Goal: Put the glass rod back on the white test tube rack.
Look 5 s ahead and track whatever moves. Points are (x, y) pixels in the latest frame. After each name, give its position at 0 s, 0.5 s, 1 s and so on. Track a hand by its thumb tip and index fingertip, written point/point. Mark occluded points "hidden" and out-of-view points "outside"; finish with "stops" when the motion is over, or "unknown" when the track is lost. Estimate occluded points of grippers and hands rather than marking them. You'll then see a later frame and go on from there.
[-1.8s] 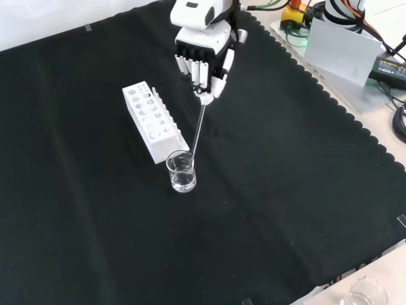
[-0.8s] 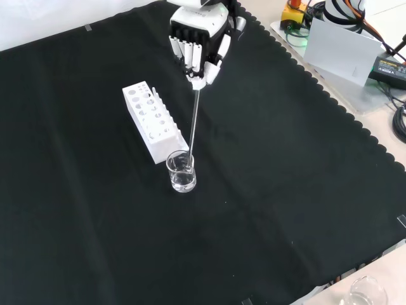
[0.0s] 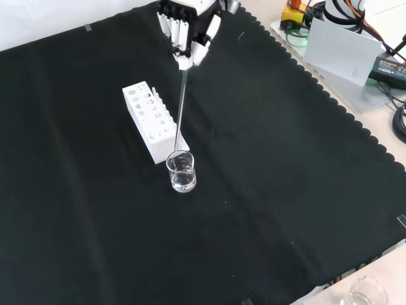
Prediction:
glass rod: (181, 105) (171, 92) (163, 82) (158, 69) (153, 56) (153, 42) (153, 32) (156, 35) (159, 37) (161, 41) (162, 50)
white five-fingered robot hand: (194, 62)/(185, 67) (185, 49)/(174, 53) (176, 38)/(165, 41) (171, 25)/(160, 28) (167, 15)/(156, 17) outside outside outside outside (174, 2)/(162, 3) (174, 11)/(163, 13)

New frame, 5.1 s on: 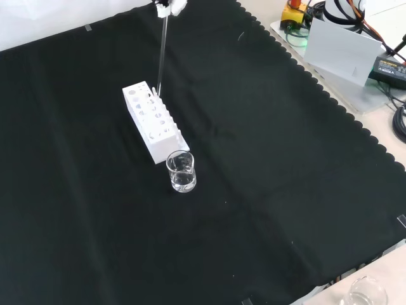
glass rod: (162, 51) (160, 57) (157, 59) (159, 60) (158, 63) (158, 64) (158, 65) (158, 68) (156, 66) (155, 67) (157, 72)
white five-fingered robot hand: (174, 13)/(163, 15) (171, 18)/(160, 21) (167, 20)/(157, 22) (169, 23)/(158, 25) (168, 25)/(158, 27) (167, 26)/(157, 29) (167, 28)/(157, 31) (167, 31)/(157, 34) (165, 29)/(154, 32) (164, 30)/(153, 32) (165, 36)/(155, 39)

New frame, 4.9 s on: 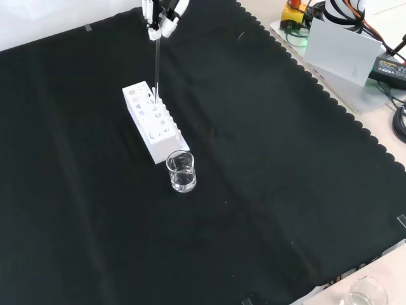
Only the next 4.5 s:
glass rod: (157, 71) (156, 78) (156, 83) (155, 89) (155, 95) stops
white five-fingered robot hand: (165, 34)/(155, 37) (163, 42)/(154, 45) (163, 49)/(153, 53) (162, 56)/(153, 60) (162, 63)/(152, 67) (162, 66)/(152, 71) (162, 67)/(146, 72) (160, 59)/(134, 63) (159, 46)/(129, 48) (159, 36)/(128, 37)

